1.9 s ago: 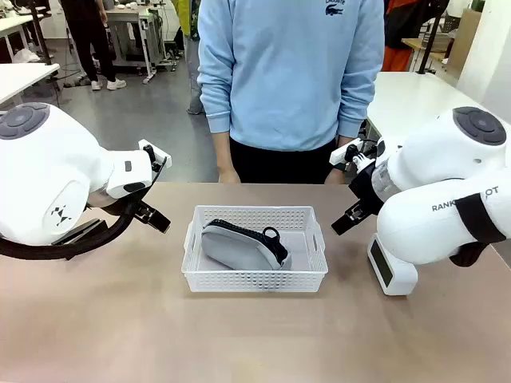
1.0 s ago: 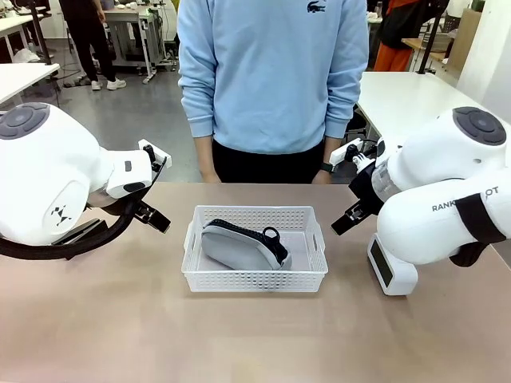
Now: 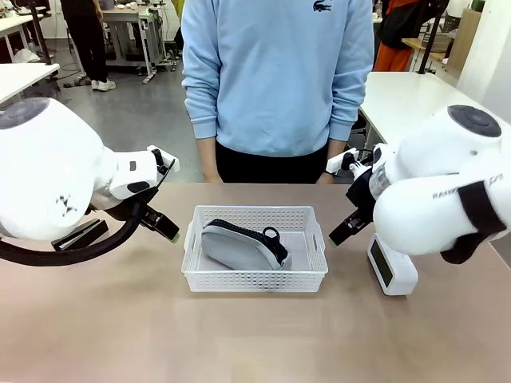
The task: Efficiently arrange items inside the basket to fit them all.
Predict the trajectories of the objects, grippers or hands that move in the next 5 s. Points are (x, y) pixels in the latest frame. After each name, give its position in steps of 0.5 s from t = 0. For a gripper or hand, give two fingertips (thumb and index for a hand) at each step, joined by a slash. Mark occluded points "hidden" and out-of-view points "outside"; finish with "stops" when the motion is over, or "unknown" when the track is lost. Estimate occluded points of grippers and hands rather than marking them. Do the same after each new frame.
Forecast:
gray zippered pouch: (245, 247) (245, 247) (245, 247) (246, 246) (254, 241) (282, 238) (294, 239) stops
left gripper: (176, 240)/(172, 236) (86, 201)/(75, 212) outside outside outside outside outside (42, 179)/(11, 188) (73, 184)/(39, 186) (105, 190)/(66, 184) (81, 177)/(63, 184)
right gripper: (331, 242)/(335, 245) outside outside outside outside outside outside (468, 182)/(500, 190) (446, 193)/(486, 192) (424, 204)/(471, 195) (455, 198)/(482, 205)
hand on the left: (224, 192)/(218, 202) (225, 191)/(219, 201) (227, 186)/(222, 196) (232, 182)/(230, 194) (237, 208)/(233, 224) (273, 196)/(267, 218) (288, 195)/(279, 220) (272, 197)/(264, 220) (233, 194)/(226, 210) (193, 191)/(189, 200) (192, 190)/(188, 200)
hand on the right: (315, 191)/(320, 201) (316, 191)/(321, 201) (309, 186)/(313, 195) (279, 183)/(284, 189) (261, 230)/(271, 227) (279, 230)/(293, 236) (287, 231)/(304, 240) (287, 225)/(304, 234) (289, 207)/(300, 216) (291, 189)/(296, 199) (292, 189)/(297, 199)

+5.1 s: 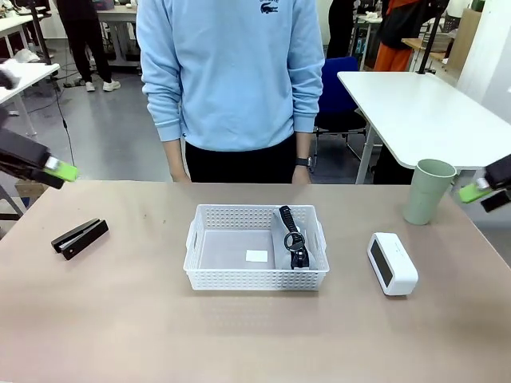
white digital clock: (392, 264) (392, 264) (392, 264) (392, 264) (392, 264) (392, 264) (392, 264) (393, 264) (395, 261) (408, 245) (421, 230)
left gripper: (77, 175)/(62, 184) (64, 173)/(55, 187) stops
right gripper: (461, 196)/(484, 207) (452, 196)/(475, 209) (394, 209)/(432, 215) (391, 223)/(440, 222) (382, 240)/(428, 239) (374, 259)/(418, 259) (375, 263)/(414, 261) (375, 267)/(409, 263) (377, 266)/(408, 262) (389, 250)/(422, 245) (400, 234)/(435, 228)
hand on the left: (192, 190)/(188, 199) (202, 190)/(197, 199) (220, 190)/(214, 199) (225, 189)/(220, 199) stops
hand on the right: (292, 189)/(297, 199) (297, 189)/(302, 199) (314, 190)/(319, 200) (319, 191)/(324, 200) (318, 191)/(323, 200) stops

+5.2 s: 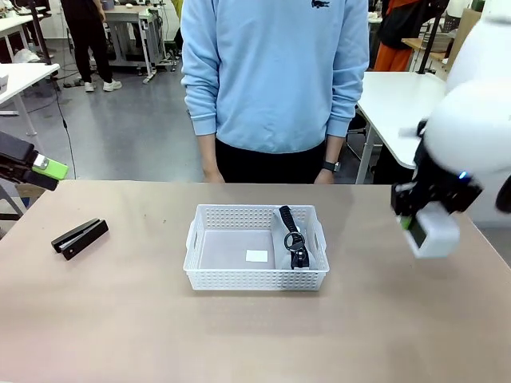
white digital clock: (426, 223) (438, 206) (410, 206) (338, 197) (274, 202) (241, 216) (242, 234) (241, 242) stops
right gripper: (404, 227)/(441, 221) (414, 210)/(453, 203) (388, 208)/(424, 201) (319, 197)/(352, 192) (258, 211)/(284, 197) (230, 230)/(248, 211) (233, 247)/(248, 227) (232, 254)/(247, 235) (232, 256)/(248, 237) (230, 256)/(248, 236) (226, 255)/(249, 232)

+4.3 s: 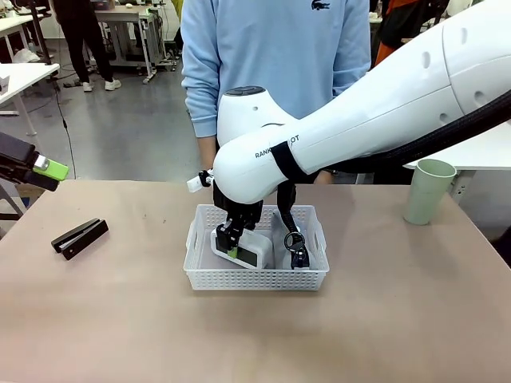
white digital clock: (242, 246) (242, 246) (242, 246) (242, 246) (242, 246) (242, 246) (242, 246) (242, 254) (242, 266) stops
left gripper: (67, 173)/(57, 187) (67, 173)/(57, 187) (67, 173)/(57, 187) (67, 173)/(57, 187) (67, 173)/(57, 187) (67, 173)/(57, 187) (67, 173)/(57, 187) (67, 173)/(57, 187) (67, 173)/(57, 187) (67, 173)/(57, 187) (52, 184)/(26, 181)
right gripper: (232, 257)/(248, 238) (228, 255)/(249, 233) (224, 254)/(250, 229) (289, 196)/(316, 190) (354, 139)/(382, 150) outside outside outside outside outside outside
hand on the left: (226, 189)/(220, 199) (225, 189)/(220, 199) (224, 189)/(219, 199) (224, 189)/(218, 199) (224, 189)/(218, 199) (240, 170)/(237, 179) (234, 206)/(224, 219) (229, 231)/(223, 252) (226, 240)/(223, 259) (226, 225)/(221, 242) (212, 177)/(204, 178)
hand on the right: (314, 190)/(319, 199) (313, 190)/(317, 199) (311, 189)/(316, 199) (311, 189)/(316, 199) (311, 189)/(315, 199) (291, 163)/(294, 171) (245, 214)/(257, 225) (247, 233)/(246, 254) (253, 238)/(251, 256) (252, 220)/(250, 235) (291, 178)/(299, 178)

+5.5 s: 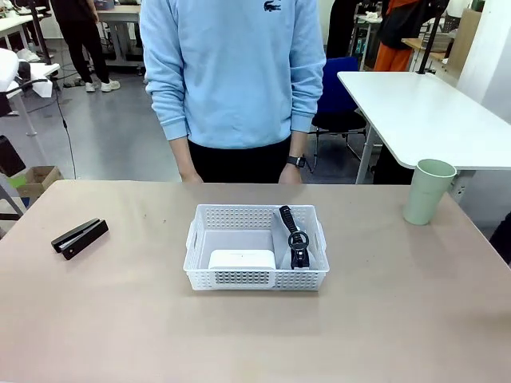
left gripper: (20, 185)/(0, 181) (22, 190)/(0, 184) (43, 204)/(12, 194) (68, 247)/(60, 224) (79, 243)/(65, 224) (85, 239)/(69, 221) (87, 237)/(71, 218) (87, 240)/(73, 222) (88, 242)/(73, 224) (88, 243)/(76, 227) (88, 243)/(81, 231)
hand on the left: (204, 187)/(197, 194) (195, 189)/(189, 198) (194, 188)/(188, 197) (202, 188)/(196, 198) (218, 188)/(212, 197) (223, 186)/(218, 196) stops
hand on the right: (279, 186)/(285, 193) (281, 189)/(288, 197) (281, 189)/(288, 199) (289, 188)/(295, 198) (303, 188)/(309, 198) (307, 188)/(312, 198) stops

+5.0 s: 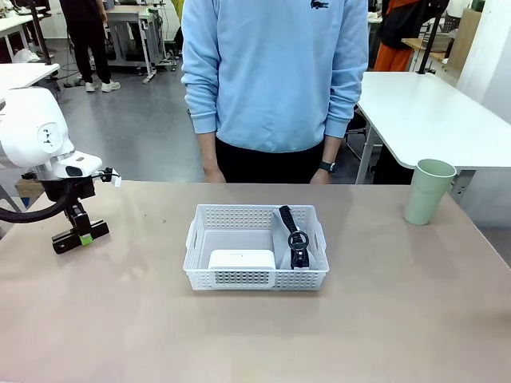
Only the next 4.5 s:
black stapler: (81, 237) (80, 237) (25, 208) (1, 196) (45, 188) (104, 187) (166, 192) (227, 198) (240, 212) (240, 228)
left gripper: (88, 243)/(81, 231) (88, 243)/(81, 231) (28, 220)/(23, 207) outside (76, 191)/(66, 179) (113, 195)/(104, 182) (174, 200)/(166, 188) (236, 206)/(228, 194) (248, 220)/(240, 208) (247, 237)/(240, 225)

